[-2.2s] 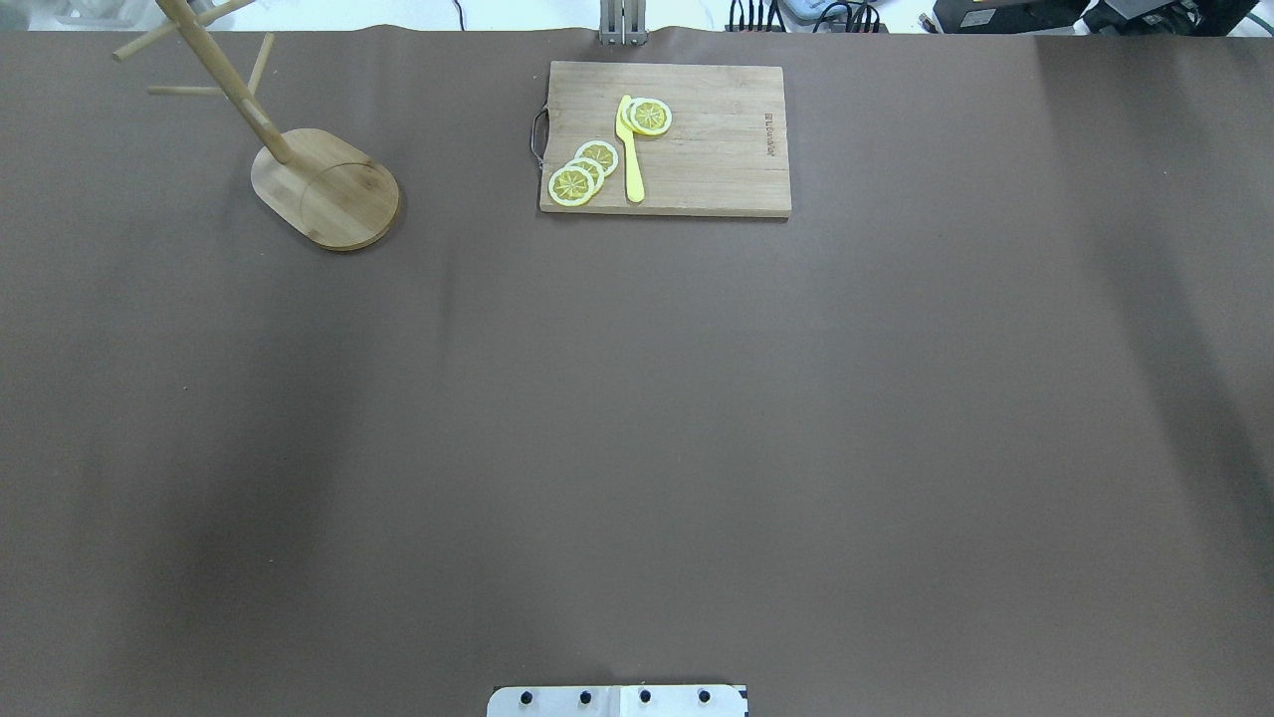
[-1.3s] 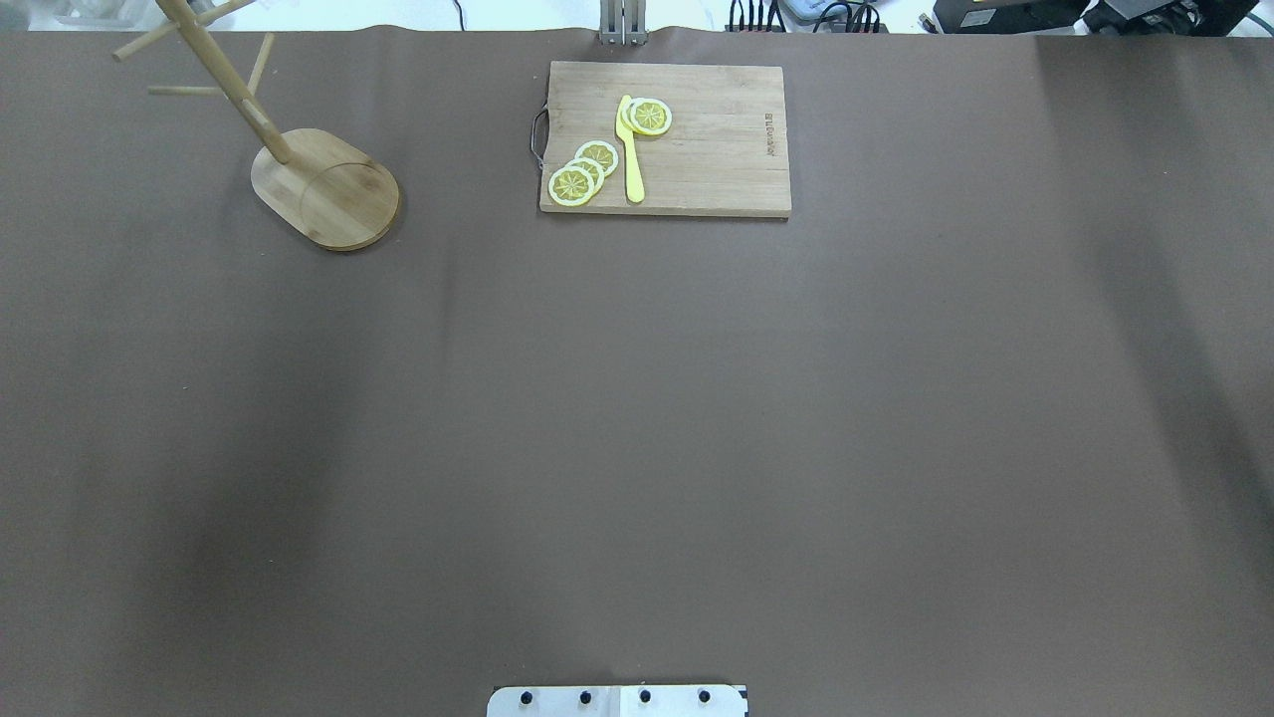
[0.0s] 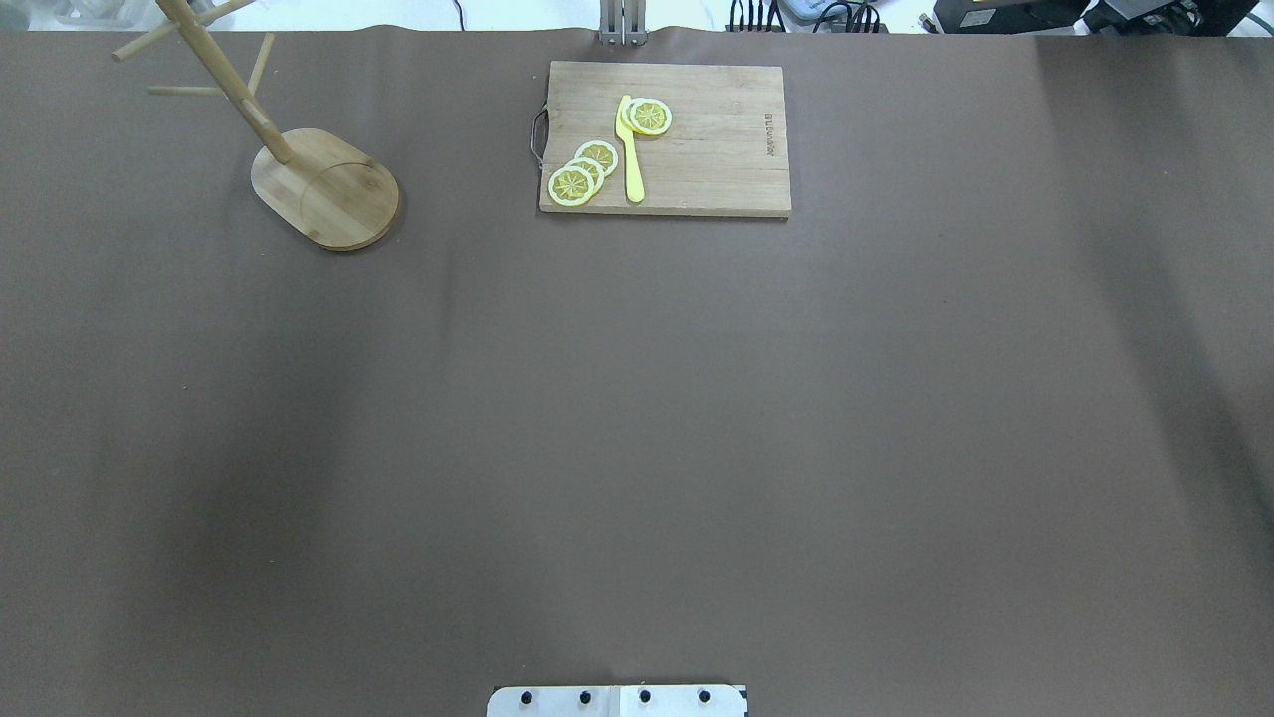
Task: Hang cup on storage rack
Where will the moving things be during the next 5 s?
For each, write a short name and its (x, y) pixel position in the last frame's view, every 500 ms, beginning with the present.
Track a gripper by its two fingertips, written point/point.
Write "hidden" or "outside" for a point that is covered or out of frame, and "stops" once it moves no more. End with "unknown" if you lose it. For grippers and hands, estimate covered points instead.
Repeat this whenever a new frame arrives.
blue cup: hidden hidden hidden hidden hidden hidden hidden (1268, 273) (1099, 254) (871, 229) (745, 282)
robot's right gripper: outside outside outside outside outside outside outside outside (1217, 175)/(1220, 176) (932, 214)/(935, 215) (774, 296)/(776, 297)

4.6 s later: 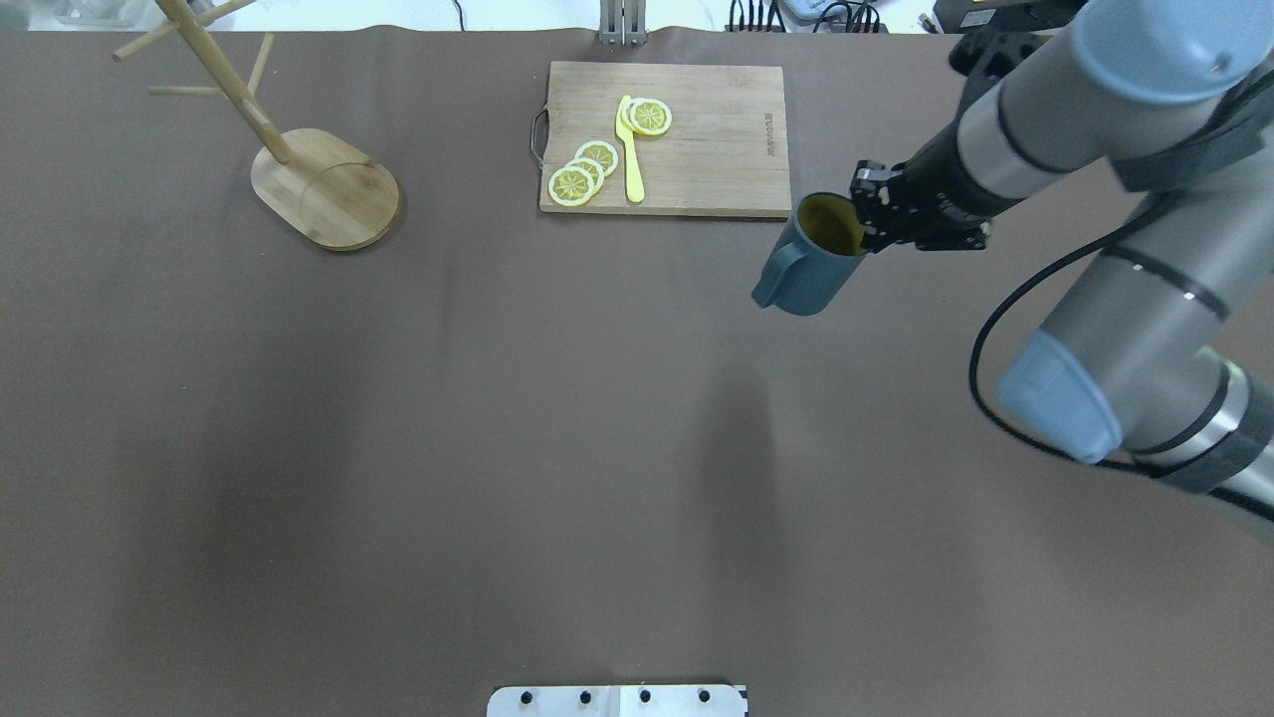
blue cup: (810, 255) (718, 293) (640, 322) (610, 329) (622, 350) (624, 357) stops
robot's left gripper: outside outside outside outside outside outside outside (77, 238)/(144, 249) (263, 294)/(328, 311) (441, 325)/(503, 354) (488, 337)/(544, 371)
robot's right gripper: (868, 242)/(871, 244) (750, 311)/(753, 312) (678, 317)/(681, 318) (654, 324)/(656, 325) (662, 343)/(664, 344) (649, 350)/(667, 353) (628, 315)/(704, 329) (721, 233)/(803, 256) (833, 202)/(916, 220) (890, 201)/(973, 216) (909, 202)/(991, 216)

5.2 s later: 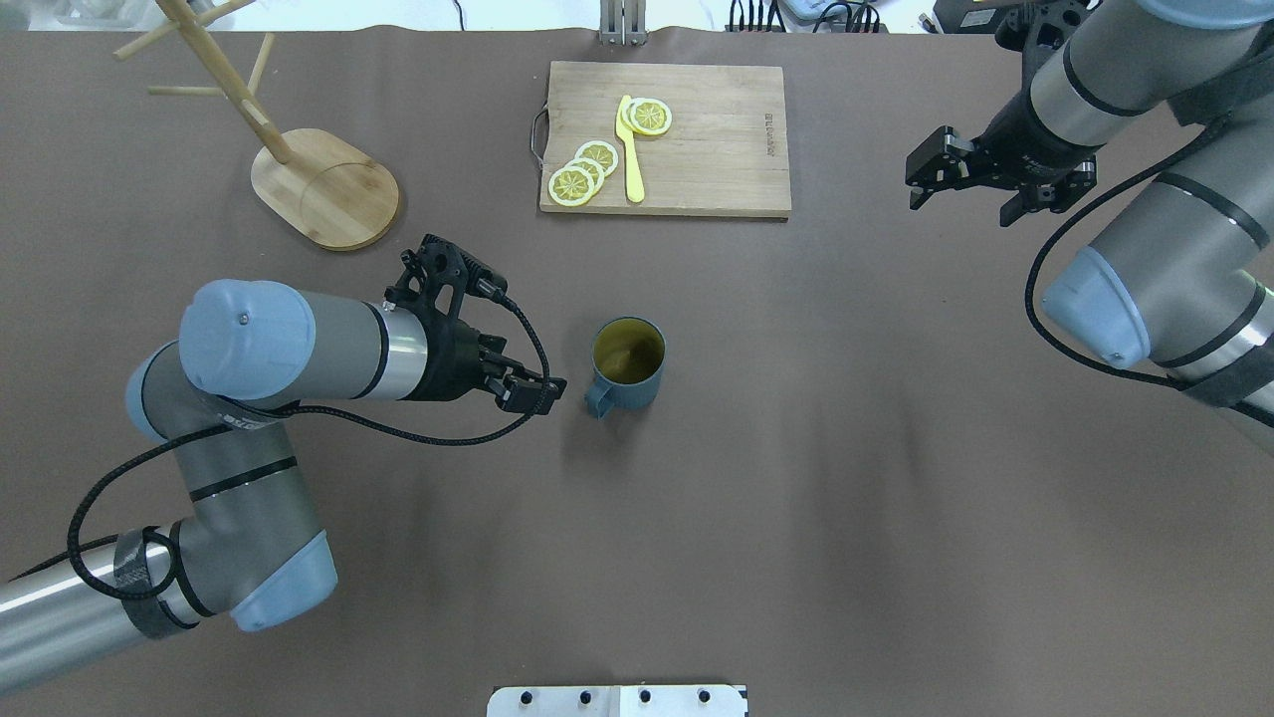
blue cup: (627, 364) (627, 364) (627, 364) (627, 364) (627, 364) (625, 363) (623, 363) (632, 326) (533, 173) (436, 94) (418, 66)
robot's left gripper: (505, 352)/(558, 391) (541, 402)/(594, 445) (564, 408)/(613, 447) (573, 399)/(622, 437) (560, 373)/(609, 409) (567, 378)/(608, 407) (589, 395)/(602, 404) (595, 360)/(609, 369) (498, 211)/(513, 216) (411, 135)/(426, 134) (376, 95)/(390, 86)
robot's right gripper: (917, 202)/(999, 217) (920, 204)/(1003, 218) (916, 203)/(999, 217) (913, 202)/(995, 216) (906, 204)/(989, 218) (902, 206)/(984, 220) (898, 208)/(981, 222) (896, 207)/(979, 220) (889, 203)/(972, 216) (878, 205)/(961, 216) (864, 205)/(947, 216)

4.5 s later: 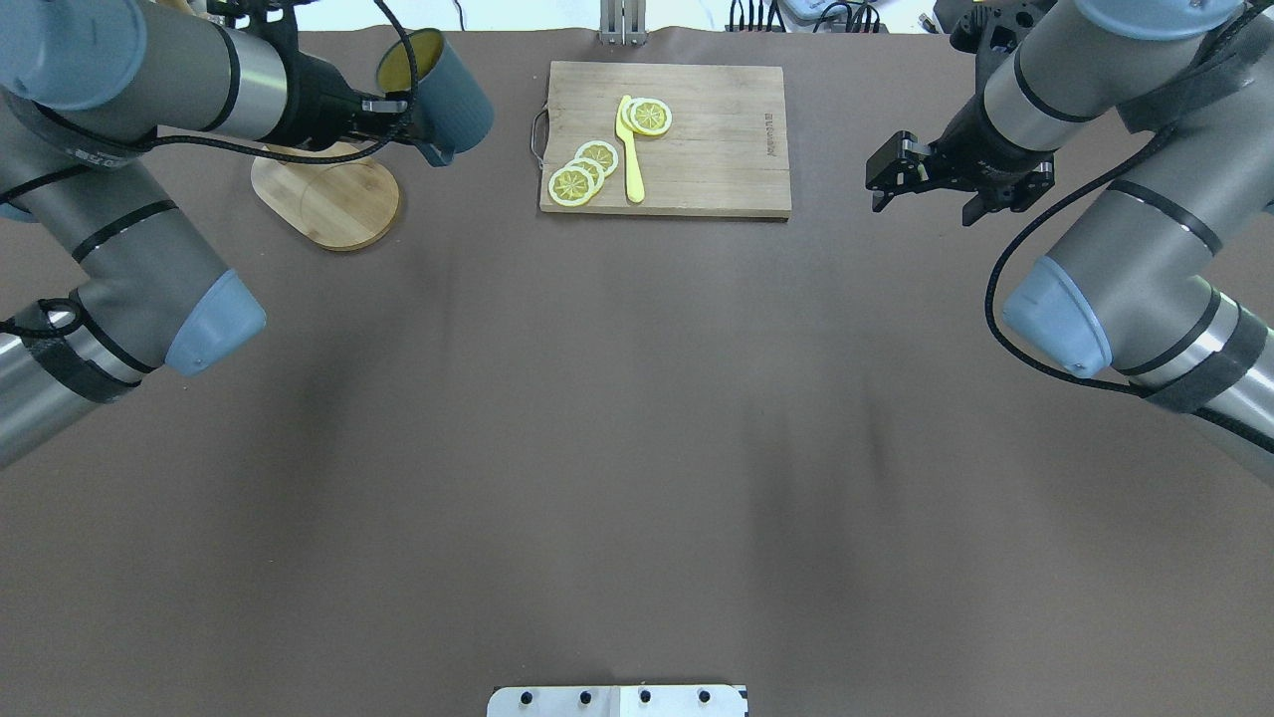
blue cup: (436, 94) (417, 66) (399, 39) (379, 13) (356, 6) hidden hidden hidden hidden (293, 11) (287, 22)
robot's left gripper: (411, 135)/(426, 133) (376, 95)/(390, 86) (378, 69)/(388, 55) (365, 37)/(370, 20) (339, 15)/outside outside outside outside outside (275, 17)/outside (271, 26)/(258, 6)
robot's right gripper: (878, 205)/(961, 216) (864, 205)/(947, 216) (860, 204)/(943, 215) (859, 204)/(942, 215) (858, 202)/(941, 214) stops

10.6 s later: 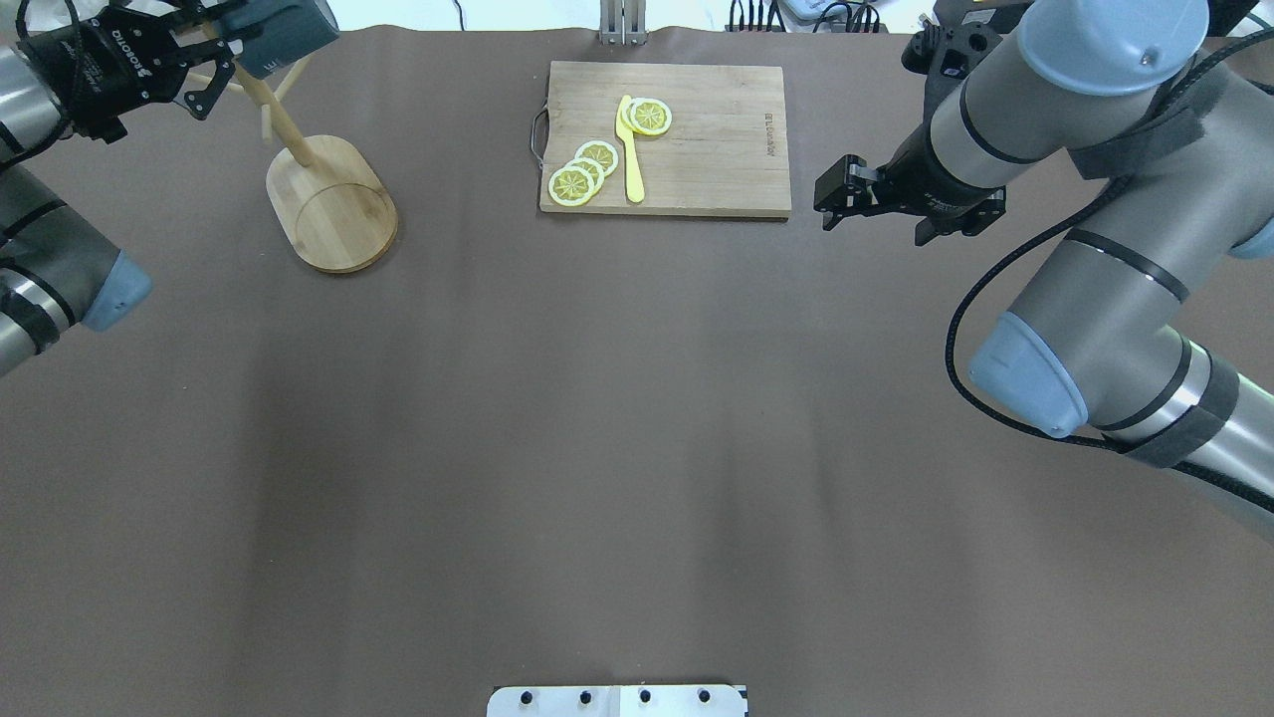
robot's left gripper: (260, 28)/(248, 8) (261, 35)/(244, 7) (261, 38)/(242, 7) (265, 61)/outside (251, 57)/outside (187, 20)/outside outside outside outside outside outside
robot's right gripper: (830, 223)/(914, 236) (829, 224)/(913, 236) (829, 224)/(913, 237) (828, 224)/(912, 236) (826, 225)/(910, 237) (824, 227)/(908, 240) (824, 227)/(908, 241) (824, 228)/(908, 242) (833, 225)/(917, 239) (856, 217)/(941, 233) (899, 205)/(984, 224)

